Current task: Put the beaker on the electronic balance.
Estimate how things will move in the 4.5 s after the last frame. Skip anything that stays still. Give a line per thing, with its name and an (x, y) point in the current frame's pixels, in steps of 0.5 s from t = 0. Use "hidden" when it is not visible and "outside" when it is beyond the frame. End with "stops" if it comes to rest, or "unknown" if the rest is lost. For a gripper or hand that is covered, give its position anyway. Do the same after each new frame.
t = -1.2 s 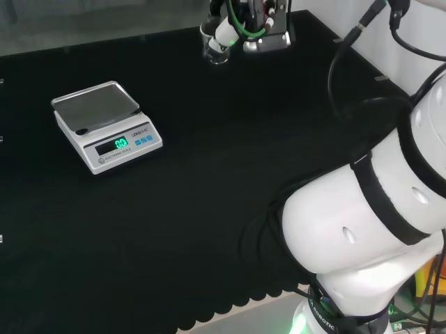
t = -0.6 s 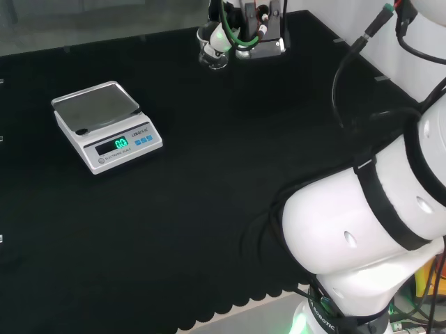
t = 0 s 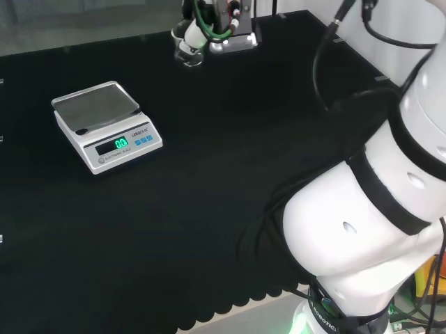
clear glass beaker: (187, 44) (151, 47) (123, 46) (106, 59) (96, 78) (95, 87) (97, 92) (100, 97) stops
robot's hand: (194, 50) (160, 51) (131, 50) (112, 60) (101, 82) (101, 91) (106, 99) (98, 101) (73, 21) outside

